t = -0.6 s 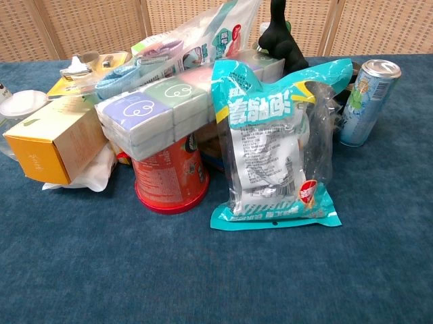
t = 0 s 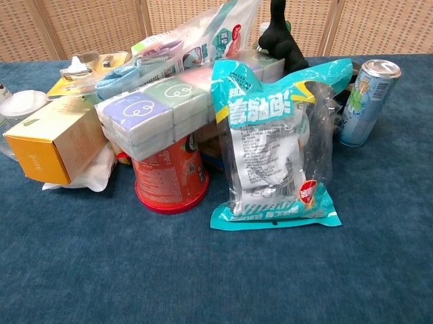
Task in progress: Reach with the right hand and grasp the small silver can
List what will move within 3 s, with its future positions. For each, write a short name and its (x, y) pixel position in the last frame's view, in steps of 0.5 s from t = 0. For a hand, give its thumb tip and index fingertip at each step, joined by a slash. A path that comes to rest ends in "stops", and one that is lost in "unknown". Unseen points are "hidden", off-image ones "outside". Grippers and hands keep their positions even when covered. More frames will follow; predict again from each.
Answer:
small silver and blue can: (367, 103) (367, 103) (355, 102) (357, 106) (374, 88) (383, 34) (373, 2)
right robot hand: outside (396, 130)/(402, 65) (351, 125)/(361, 61) (343, 114)/(357, 66) (364, 76)/(383, 46) (388, 34)/(410, 6) outside

